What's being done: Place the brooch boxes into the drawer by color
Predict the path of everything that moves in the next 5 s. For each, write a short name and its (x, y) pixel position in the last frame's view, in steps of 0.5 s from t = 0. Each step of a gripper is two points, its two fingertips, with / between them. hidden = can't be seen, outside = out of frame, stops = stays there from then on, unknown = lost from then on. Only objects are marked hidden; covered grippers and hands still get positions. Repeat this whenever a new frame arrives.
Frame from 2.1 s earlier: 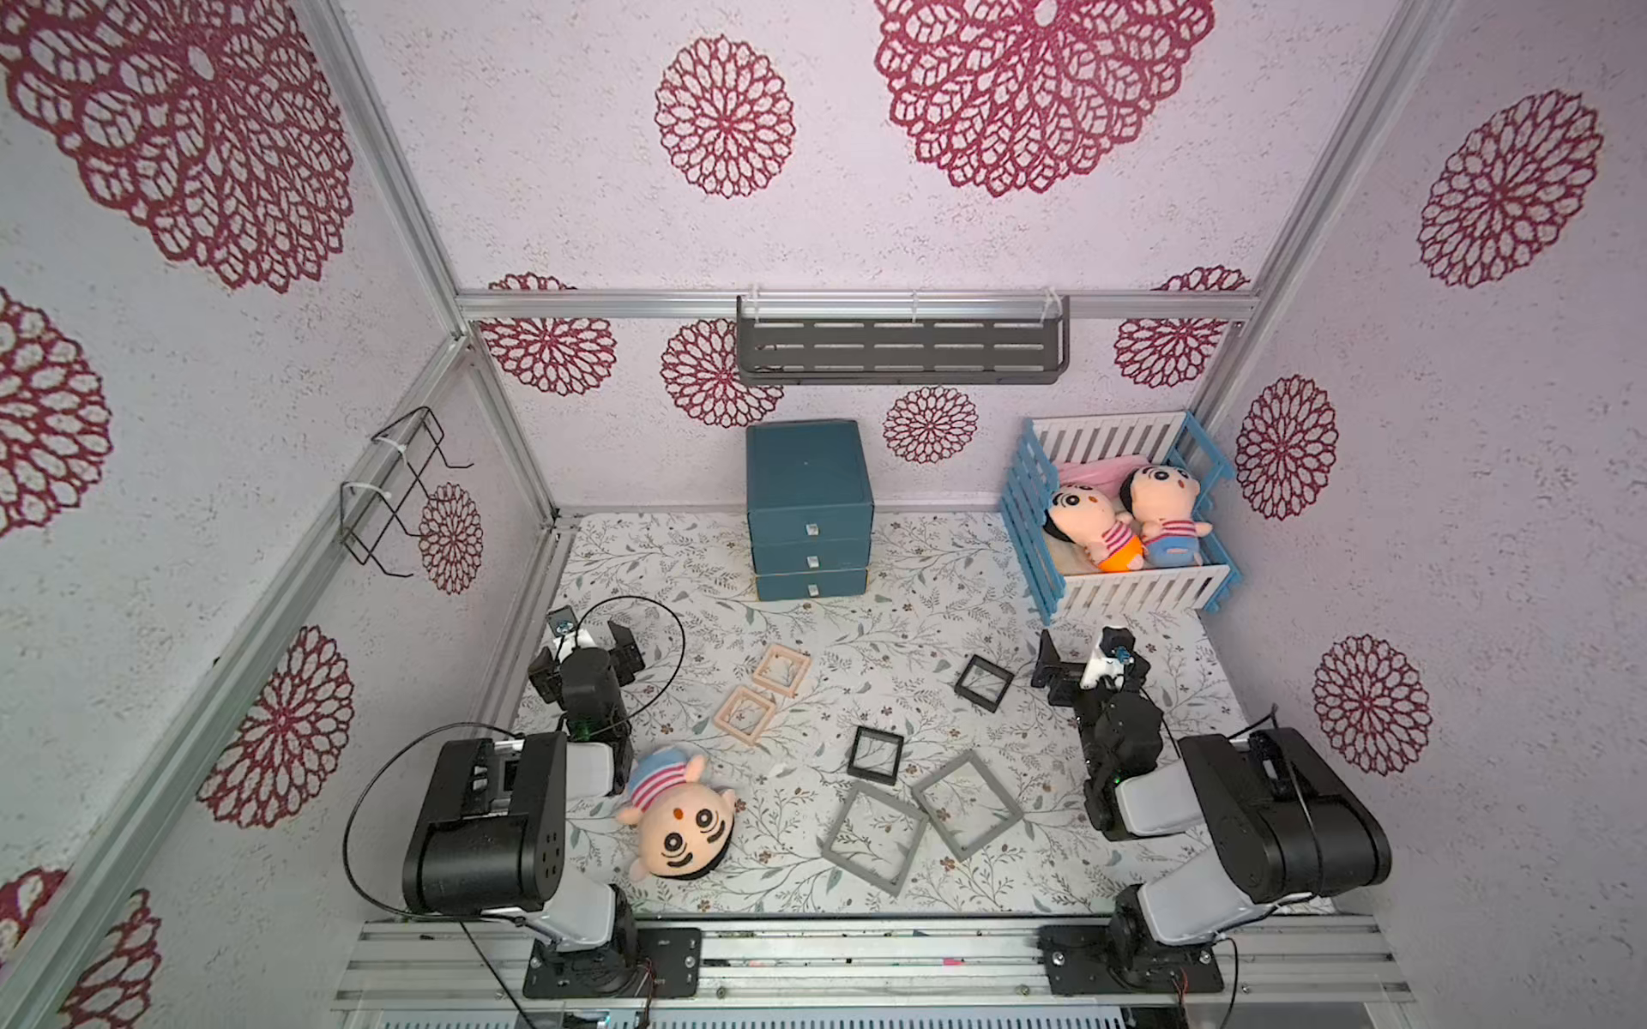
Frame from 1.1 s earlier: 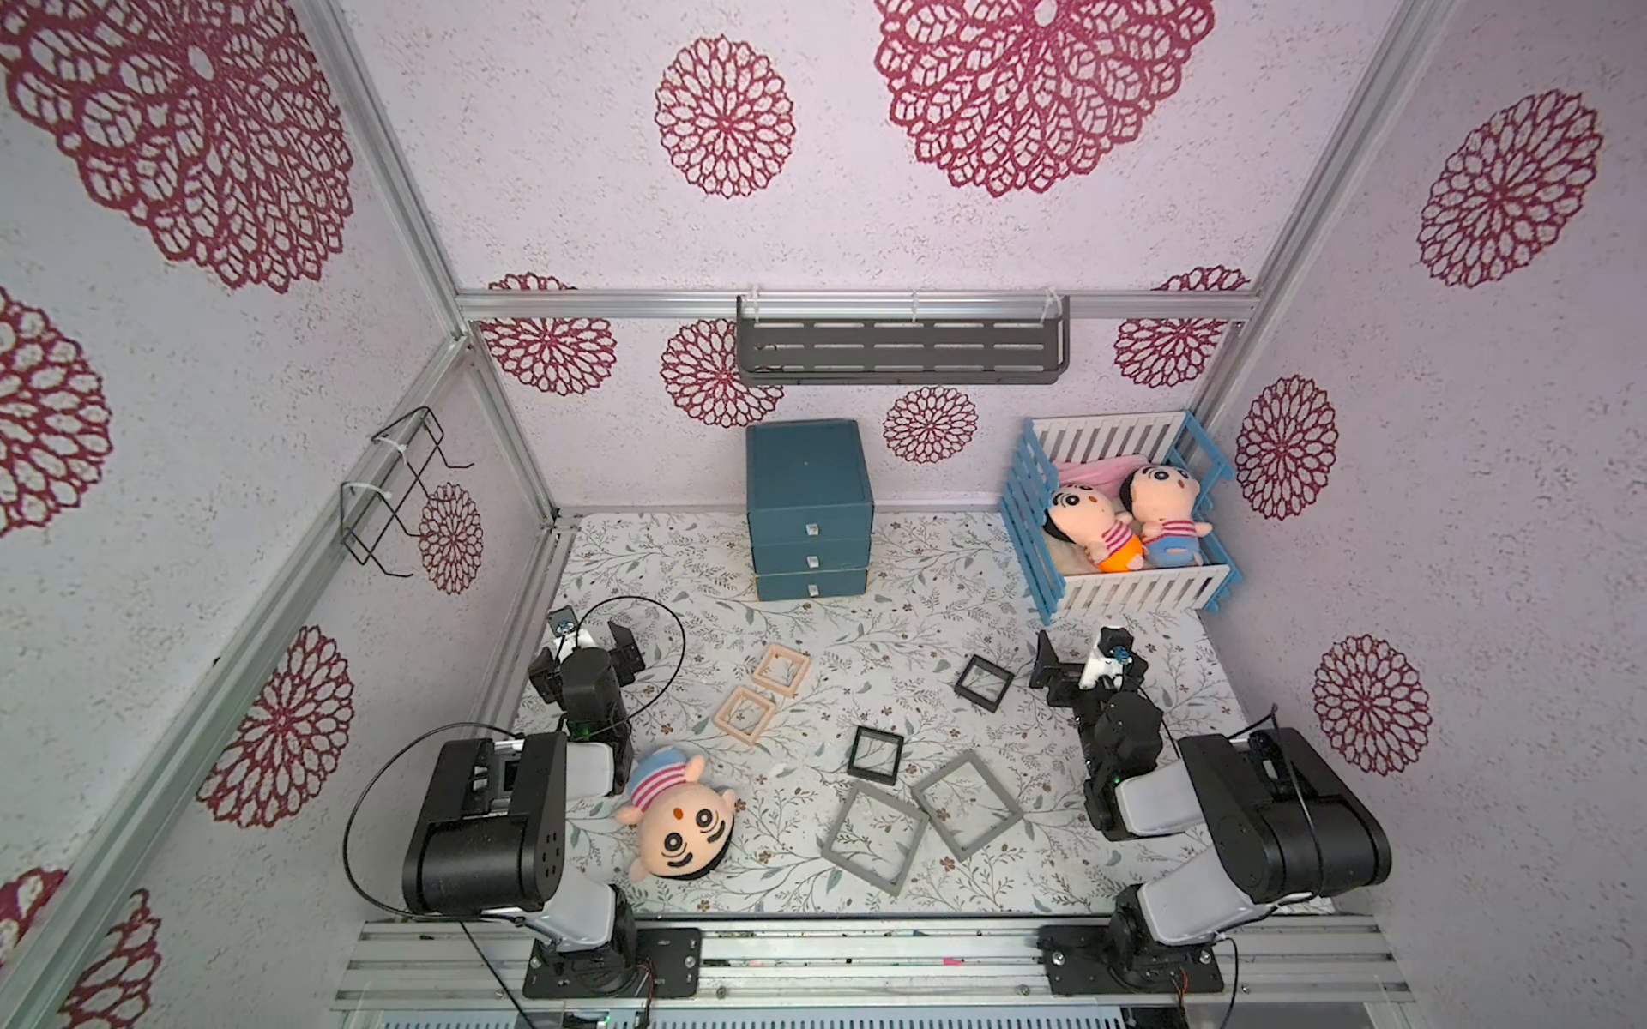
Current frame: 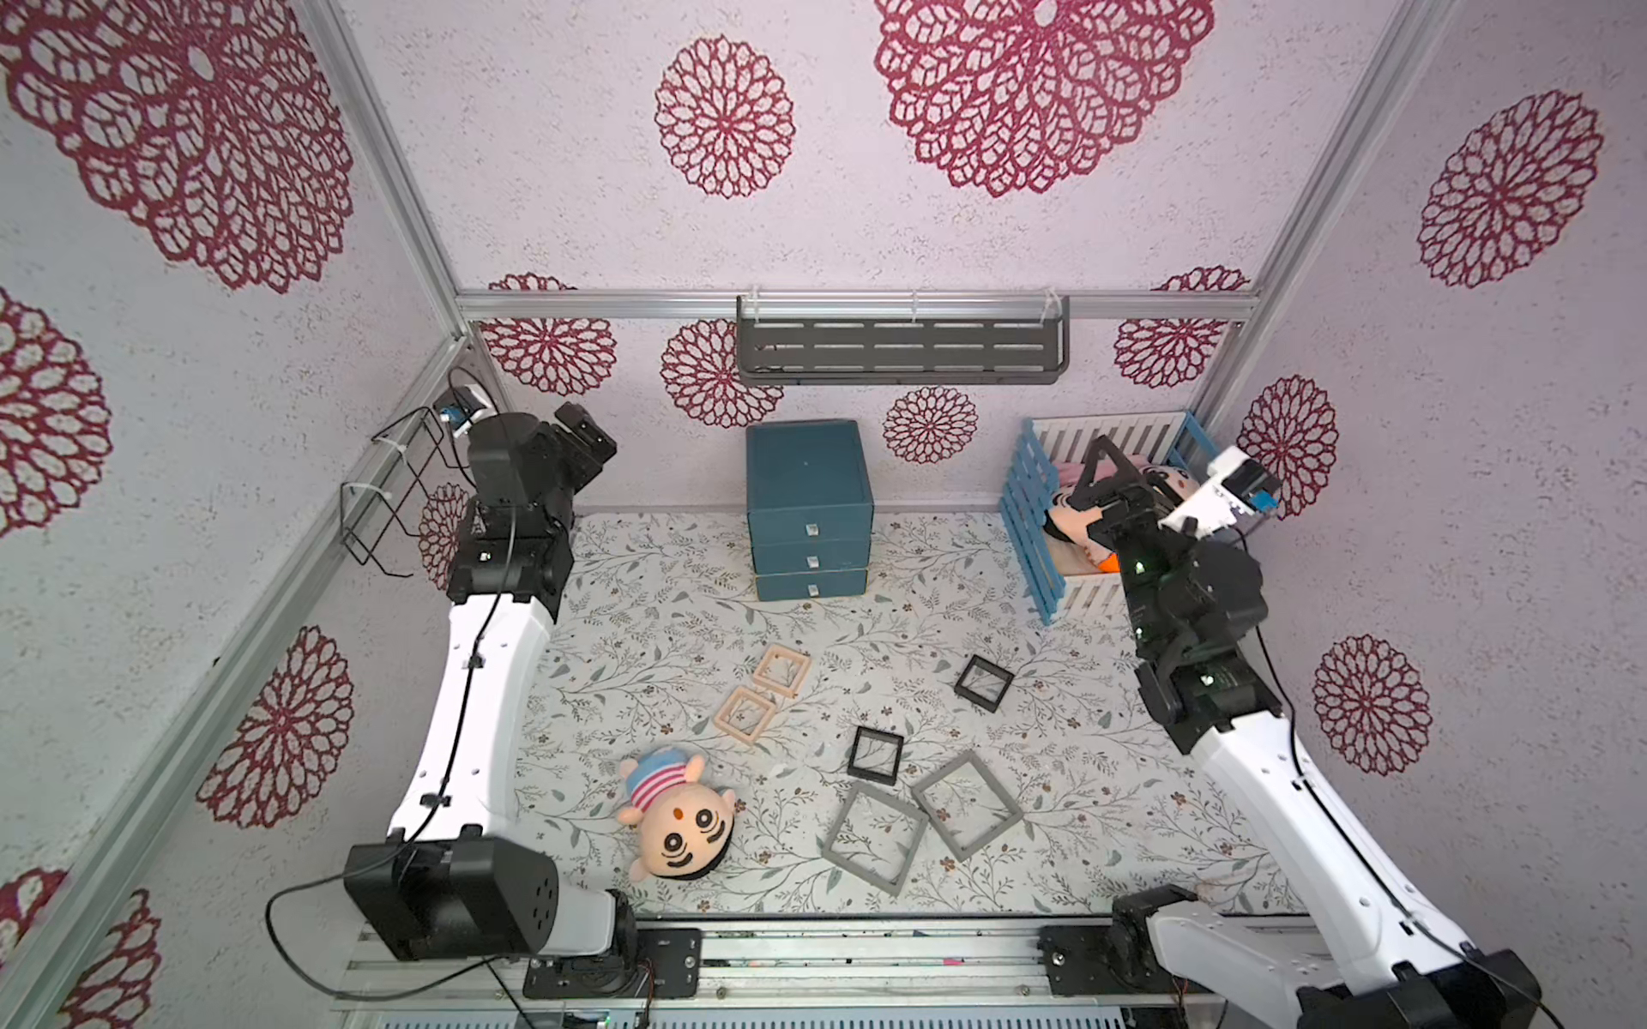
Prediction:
robot's left gripper: (535, 460)/(589, 411) (670, 501)/(690, 466) (723, 490)/(738, 463) (740, 494)/(752, 474) (745, 489)/(754, 474) (748, 488)/(756, 475) (749, 486)/(756, 475) (749, 486)/(756, 475) (749, 485)/(756, 474) (740, 505)/(758, 483) (700, 511)/(725, 489)
robot's right gripper: (1085, 442)/(1133, 475) (872, 549)/(900, 581) (833, 547)/(839, 578) (826, 539)/(827, 567) (813, 520)/(813, 541) (813, 527)/(813, 529) (816, 539)/(816, 541) (819, 570)/(819, 572) (818, 588)/(818, 591) (825, 579)/(827, 607) (852, 561)/(865, 587)

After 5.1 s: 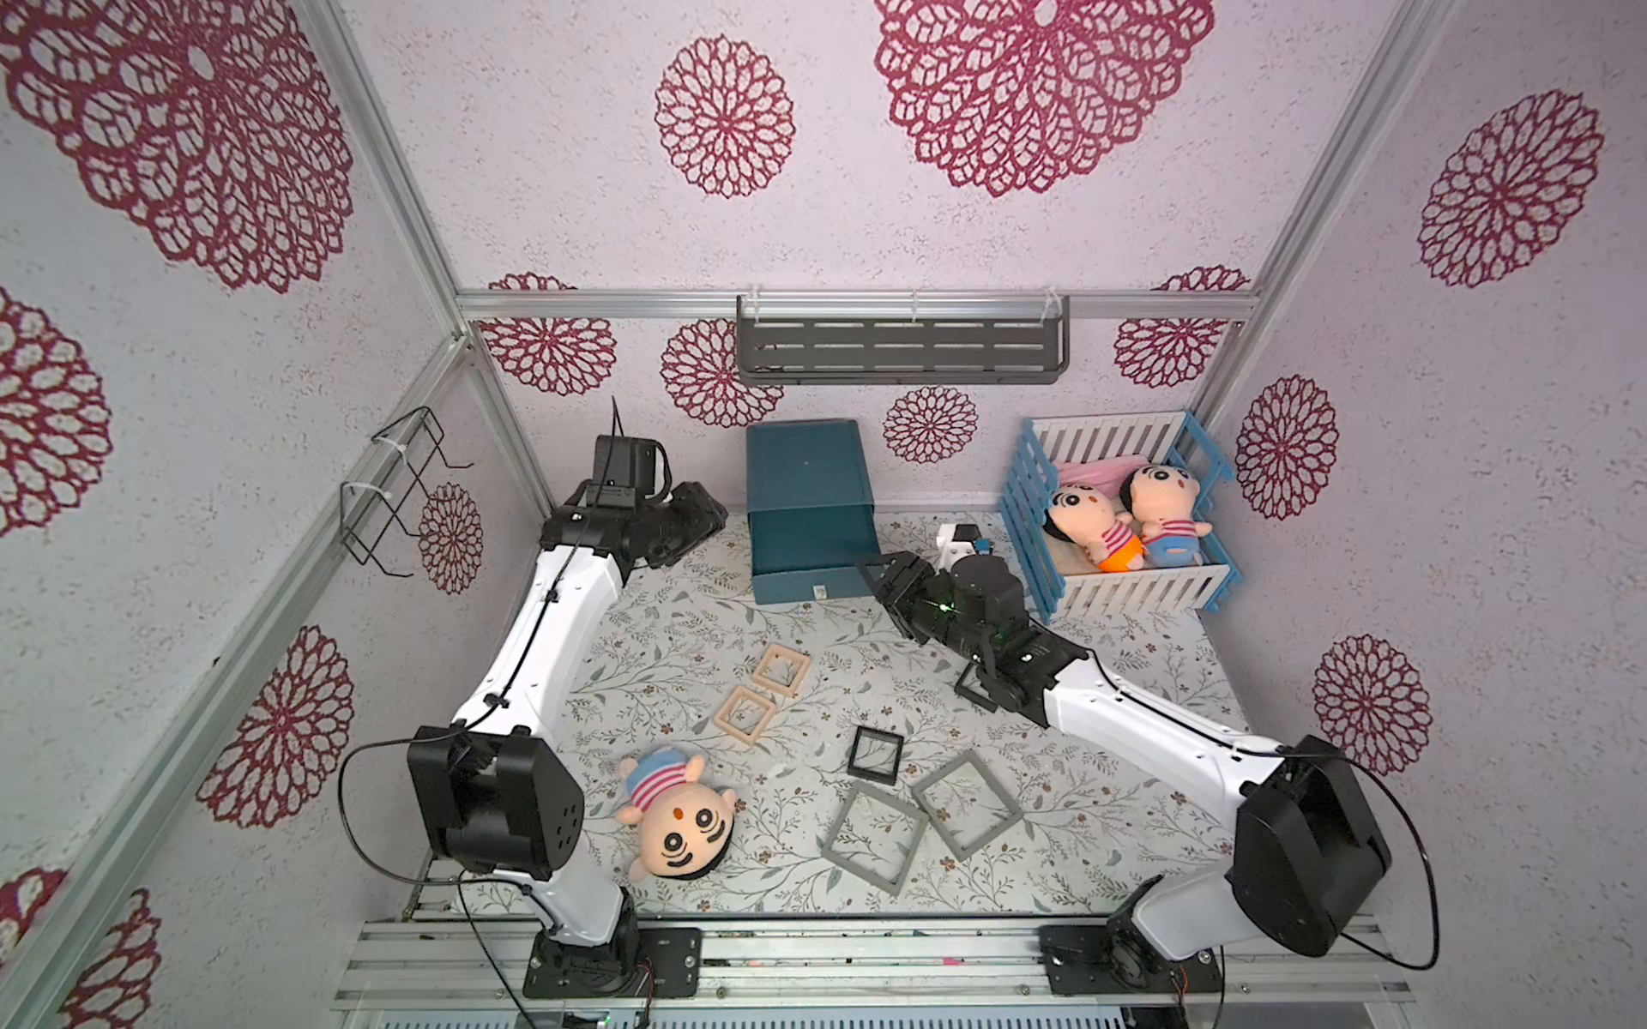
robot's left gripper: (700, 532)/(727, 512) (736, 656)/(781, 648) (746, 690)/(799, 695) (743, 685)/(801, 699) (747, 675)/(804, 690) (751, 678)/(806, 694) (761, 680)/(803, 693) (770, 679)/(812, 695) (787, 682)/(836, 699) (801, 614)/(856, 617) (793, 562)/(846, 553)
robot's right gripper: (858, 561)/(874, 585) (863, 586)/(901, 593) (882, 647)/(918, 636) (902, 676)/(939, 663) (903, 680)/(941, 667) (902, 678)/(941, 666) (904, 676)/(942, 664) (908, 671)/(946, 660) (914, 660)/(950, 650) (924, 640)/(959, 629) (928, 595)/(965, 584)

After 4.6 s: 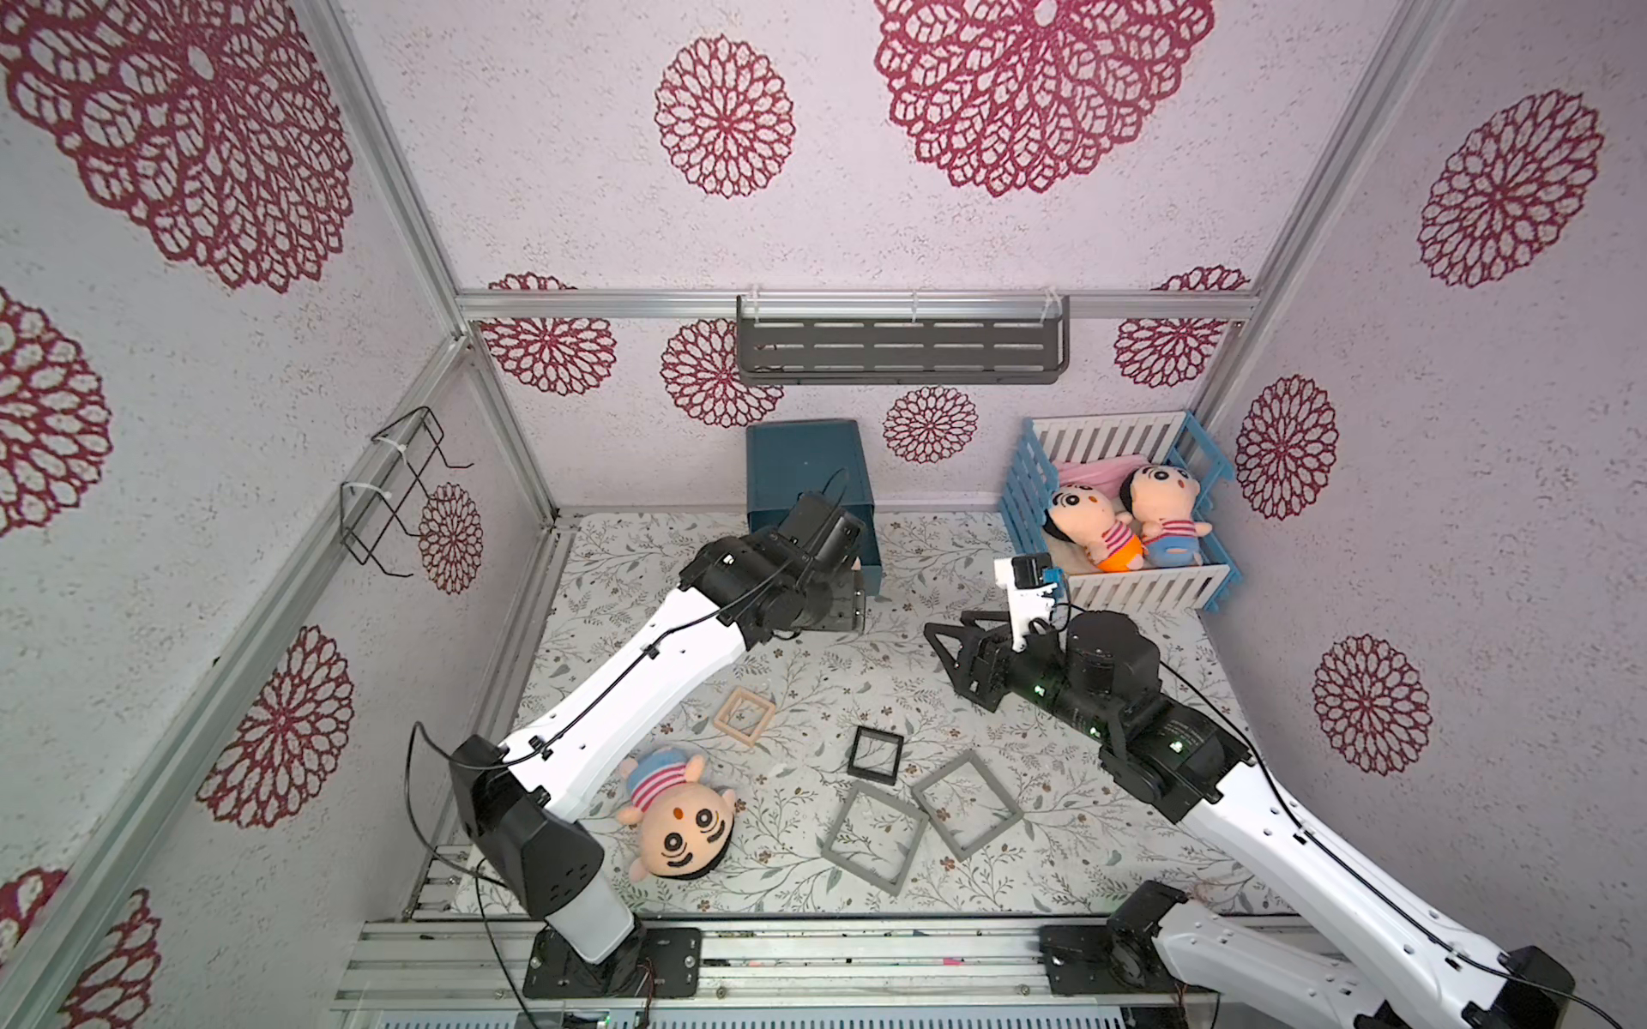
robot's left gripper: (799, 602)/(855, 602) (797, 559)/(848, 550) (803, 548)/(851, 538) (817, 551)/(864, 543) (823, 558)/(869, 552) (821, 558)/(874, 551) (819, 549)/(873, 540) (736, 527)/(795, 502) (707, 683)/(755, 638) (727, 739)/(772, 688) (733, 749)/(773, 701)
robot's right gripper: (925, 630)/(960, 618) (927, 596)/(965, 586) (927, 597)/(965, 588) (926, 597)/(964, 588) (925, 589)/(965, 584) (925, 580)/(960, 582) (915, 576)/(948, 578) (914, 584)/(947, 575) (906, 676)/(935, 655) (913, 699)/(938, 677) (916, 716)/(938, 698)

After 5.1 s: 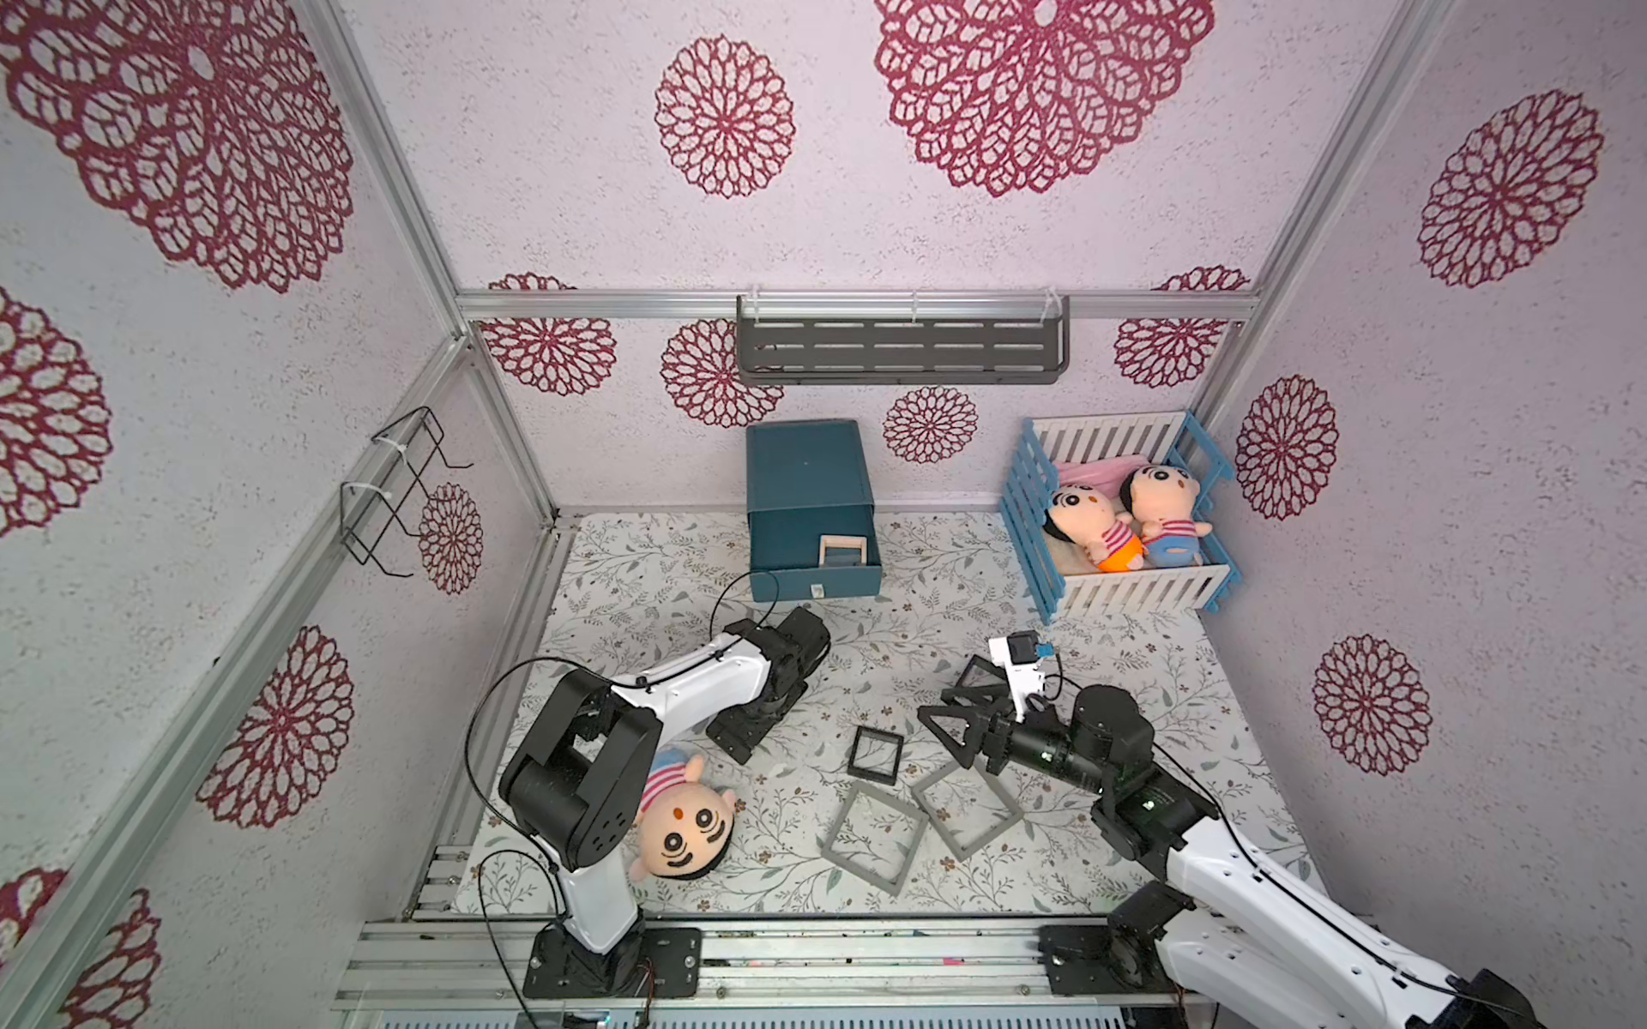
robot's left gripper: (733, 749)/(772, 701) (733, 747)/(771, 700) (728, 738)/(767, 692) (720, 739)/(765, 698) (720, 745)/(764, 705) (722, 739)/(756, 708) (707, 702)/(749, 669) (721, 597)/(774, 575) (756, 549)/(807, 534) stops
robot's right gripper: (918, 714)/(940, 697) (922, 713)/(942, 697) (923, 713)/(942, 697) (923, 713)/(942, 698) (921, 714)/(941, 699) (921, 714)/(941, 700) (921, 700)/(941, 686) (926, 640)/(952, 626) (916, 562)/(954, 553) stops

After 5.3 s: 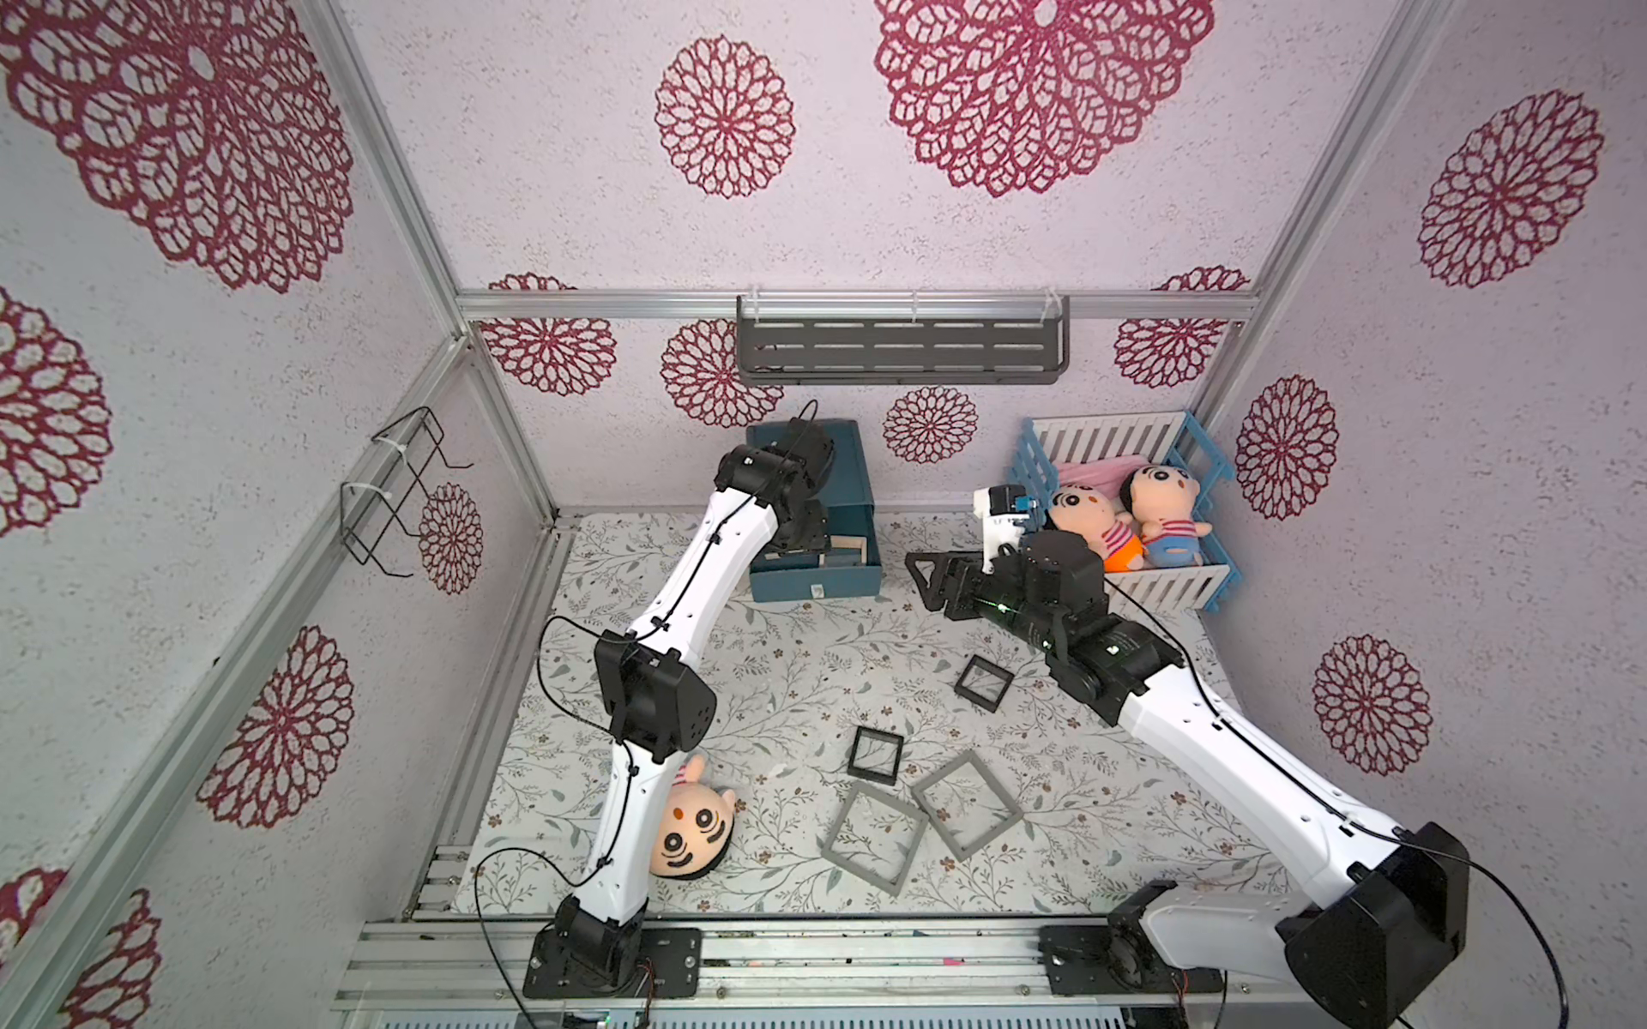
peach square brooch box: (841, 551) (841, 551) (841, 551) (841, 551) (841, 551) (841, 551) (841, 551) (842, 550) (844, 544) (840, 527) (836, 514)
peach square brooch box: hidden hidden hidden (787, 551) (787, 551) (787, 551) (787, 551) (788, 549) (790, 542) (787, 527) (785, 517)
robot's left gripper: (764, 549)/(811, 543) (764, 556)/(811, 552) (762, 559)/(810, 555) (759, 558)/(812, 553) (759, 537)/(805, 520) (780, 571)/(802, 543) (797, 615)/(808, 581) (813, 608)/(817, 576) (811, 591)/(812, 581) (807, 559)/(807, 558) (805, 540)/(805, 539)
robot's right gripper: (906, 559)/(947, 557) (906, 562)/(946, 560) (903, 567)/(946, 565) (902, 567)/(946, 566) (899, 544)/(937, 550) (881, 502)/(911, 521) (861, 487)/(887, 509) (858, 482)/(874, 498) stops

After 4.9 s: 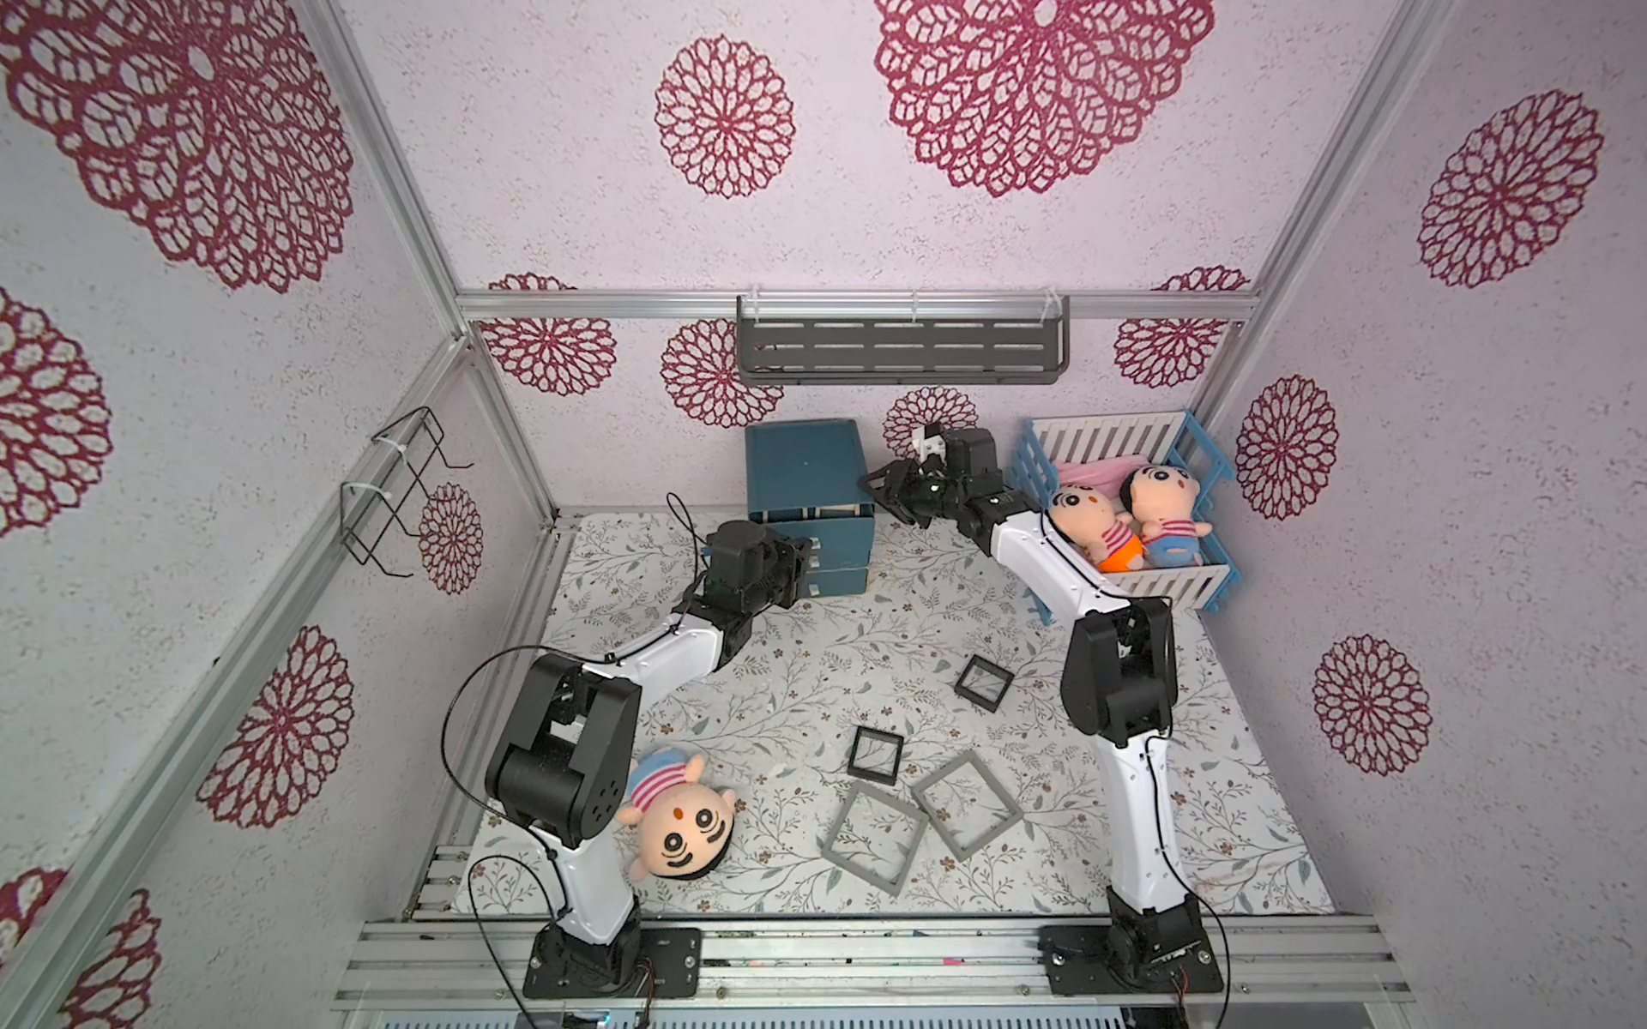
robot's left gripper: (805, 542)/(805, 542) (804, 531)/(804, 531) (806, 543)/(807, 518) (796, 545)/(799, 502) (799, 591)/(799, 561) (811, 587)/(810, 566) (808, 574)/(807, 552) (810, 570)/(810, 554) (811, 558)/(811, 556) (815, 560)/(815, 559) (822, 600)/(822, 598)

